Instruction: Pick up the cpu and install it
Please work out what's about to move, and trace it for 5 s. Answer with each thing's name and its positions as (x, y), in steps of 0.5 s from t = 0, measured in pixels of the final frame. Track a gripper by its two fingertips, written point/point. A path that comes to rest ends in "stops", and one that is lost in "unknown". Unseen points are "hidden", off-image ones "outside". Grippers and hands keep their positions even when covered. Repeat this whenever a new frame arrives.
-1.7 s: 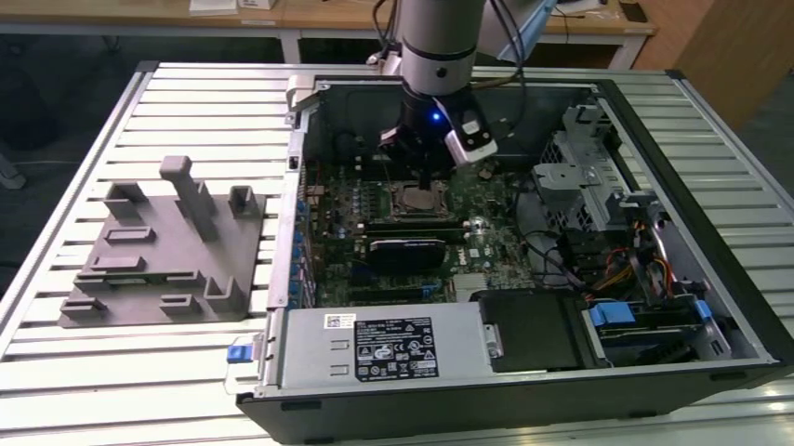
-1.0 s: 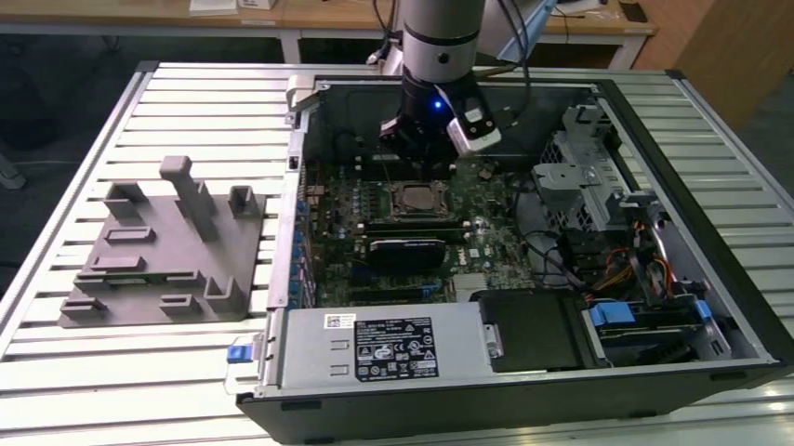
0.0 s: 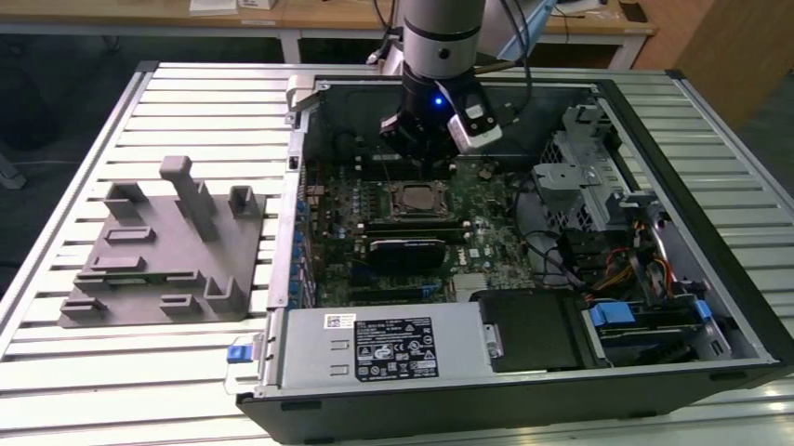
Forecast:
gripper: (426, 182)/(425, 182) (426, 182)/(425, 182) (423, 182)/(423, 182) (418, 182)/(418, 182) (412, 183)/(411, 183) (404, 183)/(403, 183) (396, 183)/(395, 183) (388, 183)/(387, 183) (381, 183)/(381, 183) (379, 180)/(379, 180) (377, 176)/(376, 176)

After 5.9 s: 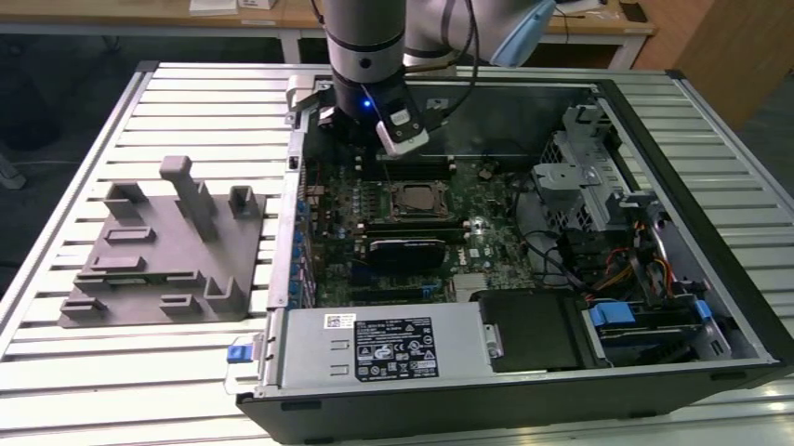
thin metal CPU socket lever: (386, 171) (386, 171) (387, 170) (390, 168) (399, 170) (408, 171) stops
gripper: (373, 166)/(373, 166) (373, 161)/(372, 161) (373, 161)/(373, 161) (381, 161)/(381, 161) (394, 161)/(394, 161) (407, 161)/(406, 161) (407, 161)/(407, 161) (408, 161)/(408, 161) (412, 163)/(411, 163) stops

